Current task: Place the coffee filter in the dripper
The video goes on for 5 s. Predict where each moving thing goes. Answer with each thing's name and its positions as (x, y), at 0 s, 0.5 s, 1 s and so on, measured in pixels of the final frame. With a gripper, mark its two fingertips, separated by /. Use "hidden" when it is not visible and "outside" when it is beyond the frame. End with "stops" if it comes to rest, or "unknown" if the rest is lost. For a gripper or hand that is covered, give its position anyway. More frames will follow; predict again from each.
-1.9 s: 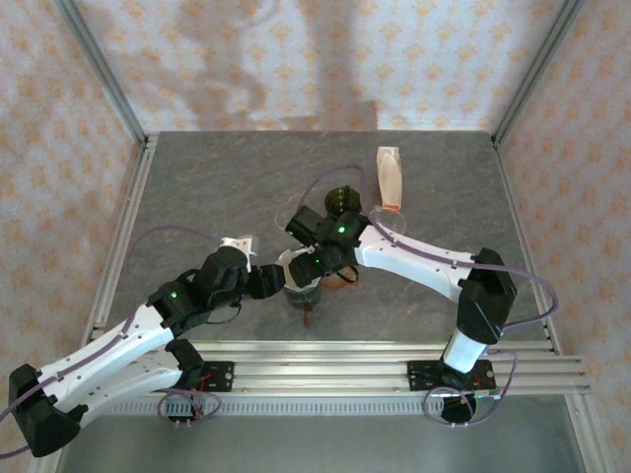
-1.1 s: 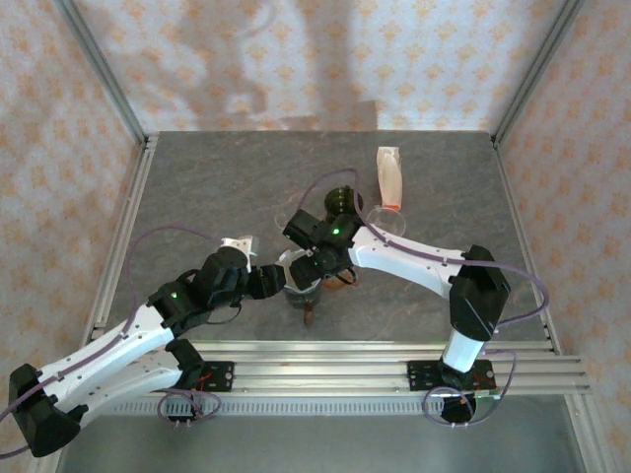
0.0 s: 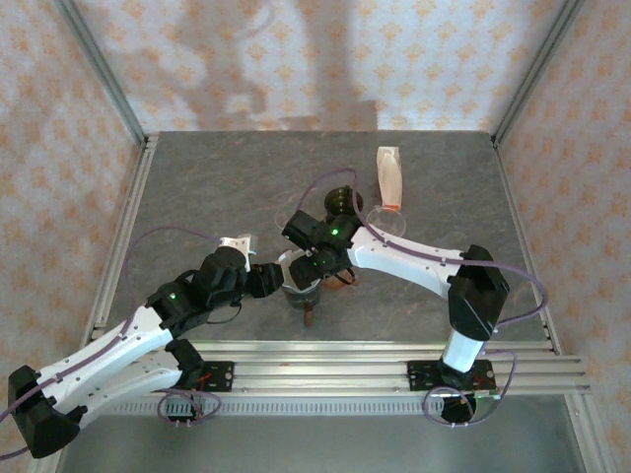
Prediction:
robot's left gripper: (270, 272)/(282, 271) (270, 272)/(282, 271) (269, 273)/(283, 271) (268, 272)/(284, 270) (266, 272)/(284, 269) (253, 262)/(274, 259) (243, 285)/(261, 280) (254, 300)/(267, 294) stops
robot's right gripper: (304, 278)/(331, 263) (311, 261)/(341, 248) (320, 268)/(350, 257) (323, 253)/(355, 243) (324, 253)/(356, 243) (332, 252)/(364, 244) (346, 283)/(370, 277) (332, 307)/(338, 305) (325, 310)/(328, 310) (320, 302)/(323, 302) (317, 301)/(319, 300)

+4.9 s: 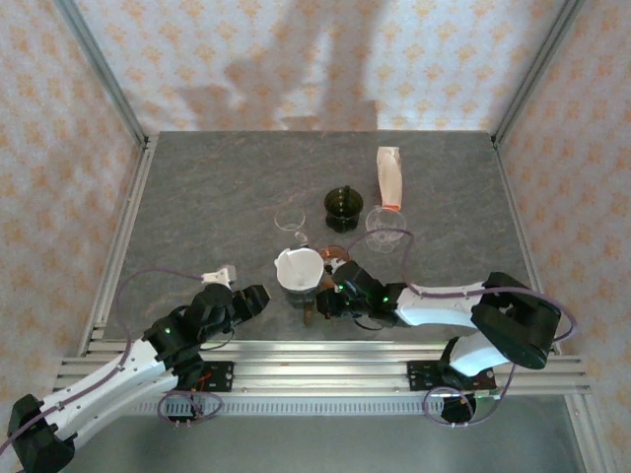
white paper coffee filter: (299, 269) (294, 265) (281, 257) (273, 252) (266, 248) (258, 243) (256, 238) stops
grey dripper and carafe with wooden handle: (301, 285) (296, 281) (284, 273) (276, 267) (270, 264) (262, 259) (260, 254) stops
robot's left gripper: (255, 297)/(267, 291) (250, 298)/(261, 292) (246, 301)/(255, 296) (257, 291)/(259, 289) (259, 286)/(259, 286) (255, 278)/(255, 278) (250, 274)/(250, 274) (250, 270)/(250, 270) (248, 270)/(248, 270) (236, 280)/(239, 276) (222, 295)/(240, 273)
robot's right gripper: (318, 301)/(320, 301) (313, 297)/(314, 296) (302, 287)/(304, 287) (296, 283)/(297, 282) (291, 280)/(292, 280) (284, 272)/(284, 272) (283, 265)/(283, 265) (281, 261)/(284, 261) (288, 262)/(296, 263) (292, 251)/(307, 252) (343, 230)/(363, 234)

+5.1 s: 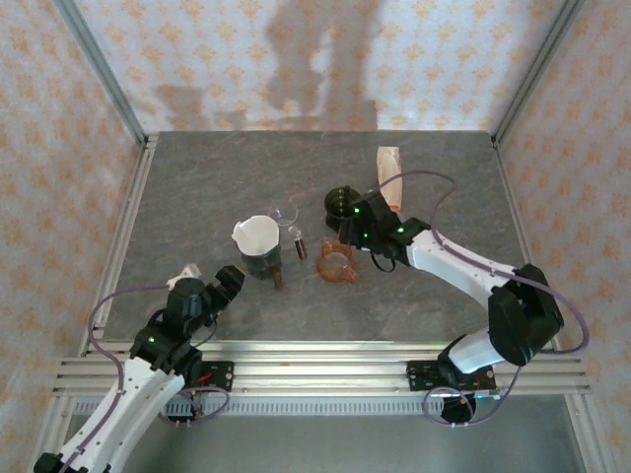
white paper coffee filter: (255, 236) (255, 236) (255, 236) (255, 236) (255, 236) (255, 236) (255, 235) (259, 224) stops
grey dripper and carafe with wooden handle: (259, 251) (259, 251) (259, 251) (259, 251) (259, 251) (259, 251) (259, 250) (263, 239) stops
amber glass pitcher: (335, 261) (336, 260) (336, 261) (335, 262) (332, 265) (331, 271) (333, 272) (336, 275) (334, 286) (330, 294) (327, 298)
robot's left gripper: (222, 295)/(239, 273) (223, 299)/(238, 279) (228, 300)/(243, 282) (231, 298)/(244, 283) (233, 297)/(245, 284) (255, 284)/(255, 283) (261, 276)/(261, 276) (267, 268)/(267, 268) (264, 267)/(264, 266) (240, 265)/(240, 264) (241, 275)/(241, 274)
robot's right gripper: (346, 233)/(365, 236) (344, 241)/(354, 242) (341, 243)/(353, 244) (342, 250)/(354, 251) (348, 258)/(350, 257) (351, 262)/(352, 262) (354, 263)/(355, 263) (357, 266)/(358, 266) (354, 275)/(355, 275) (347, 282)/(348, 282) (335, 286)/(343, 283)

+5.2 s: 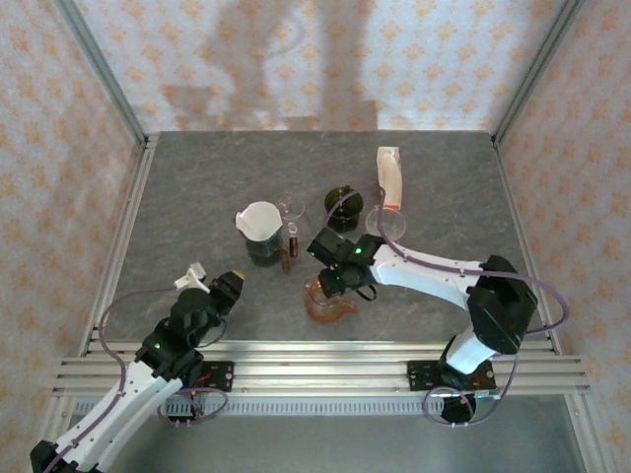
clear ribbed dripper: (385, 228) (385, 228) (385, 228) (386, 231) (388, 234) (386, 232) (385, 229) (390, 228) (388, 227) (387, 225) (368, 236)
robot's left gripper: (238, 278)/(240, 274) (227, 286)/(241, 266) (224, 283)/(236, 264) (224, 283)/(236, 264) (224, 287)/(239, 266) (225, 288)/(240, 268) (225, 291)/(242, 271) (226, 289)/(244, 270) (226, 290)/(244, 270) (235, 285)/(254, 268) (251, 266)/(273, 256)
robot's right gripper: (331, 286)/(349, 278) (358, 228)/(380, 229) (383, 221)/(404, 228) (386, 226)/(401, 232) (386, 218)/(406, 226) (390, 225)/(408, 233) (388, 227)/(408, 235) (390, 217)/(411, 226) (394, 226)/(412, 235) (402, 228)/(402, 228) (392, 229)/(393, 229)

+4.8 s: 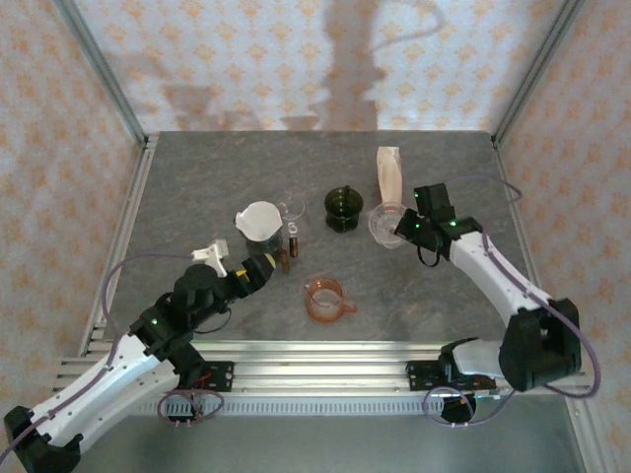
clear ribbed dripper: (388, 225) (336, 254) (331, 268) (325, 282) stops
robot's left gripper: (250, 272)/(271, 260) (251, 261)/(275, 253) (252, 261)/(276, 254) (252, 261)/(276, 254) (252, 261)/(277, 254) (252, 261)/(277, 254) (253, 262)/(278, 255) (256, 264)/(282, 257) stops
robot's right gripper: (406, 228)/(407, 229) (357, 251)/(357, 251) (344, 273)/(345, 272) (345, 277)/(345, 277) (337, 275)/(357, 274) (377, 197)/(395, 202) (388, 156)/(399, 157) (389, 155)/(397, 156) (391, 161)/(398, 162) (390, 163)/(396, 164) (392, 166)/(392, 166)

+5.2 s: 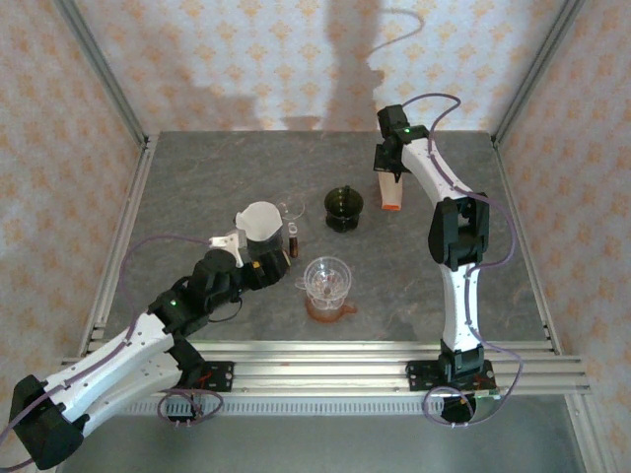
white paper coffee filter: (389, 175) (390, 174) (394, 171) (391, 183) (373, 223) (365, 272) (342, 277) (335, 275) stops
robot's left gripper: (259, 263)/(285, 256) (259, 263)/(285, 256) (259, 263)/(285, 256) (259, 263)/(285, 256) (256, 266)/(282, 258) (258, 266)/(284, 259) (262, 267)/(288, 261) (273, 265)/(294, 261) (288, 272)/(305, 271) (294, 267)/(309, 269) (298, 267)/(314, 271)
robot's right gripper: (391, 166)/(391, 166) (394, 165)/(394, 165) (401, 159)/(401, 159) (400, 168)/(400, 168) (375, 222)/(375, 222) (365, 263)/(365, 263) (342, 262)/(342, 262) (326, 259)/(326, 259) (315, 261)/(328, 259) (334, 255)/(351, 252) (342, 266)/(359, 263)

